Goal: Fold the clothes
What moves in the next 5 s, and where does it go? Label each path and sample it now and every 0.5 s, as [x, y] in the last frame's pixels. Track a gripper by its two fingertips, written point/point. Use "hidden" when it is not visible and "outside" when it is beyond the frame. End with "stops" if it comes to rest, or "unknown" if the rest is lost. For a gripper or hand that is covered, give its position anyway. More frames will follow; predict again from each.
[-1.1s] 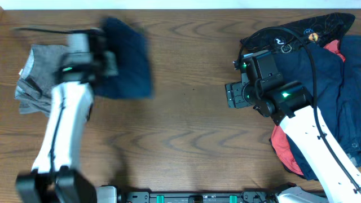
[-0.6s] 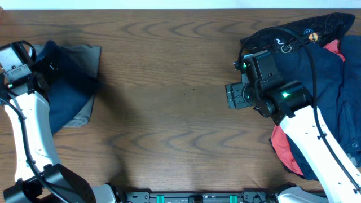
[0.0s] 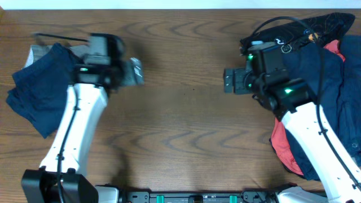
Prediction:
robot's left gripper: [115, 79]/[143, 76] [119, 115]/[149, 115] [97, 127]/[131, 131] [89, 137]/[124, 142] [89, 137]/[123, 142] [89, 137]/[124, 142] [89, 137]/[124, 142] [89, 137]/[124, 142] [89, 137]/[124, 142] [78, 140]/[111, 132] [84, 121]/[113, 114]
robot's right gripper: [228, 74]/[257, 73] [257, 103]/[288, 108] [279, 117]/[313, 122] [278, 144]/[312, 150] [279, 138]/[313, 143] [269, 114]/[300, 114] [262, 113]/[293, 112] stops

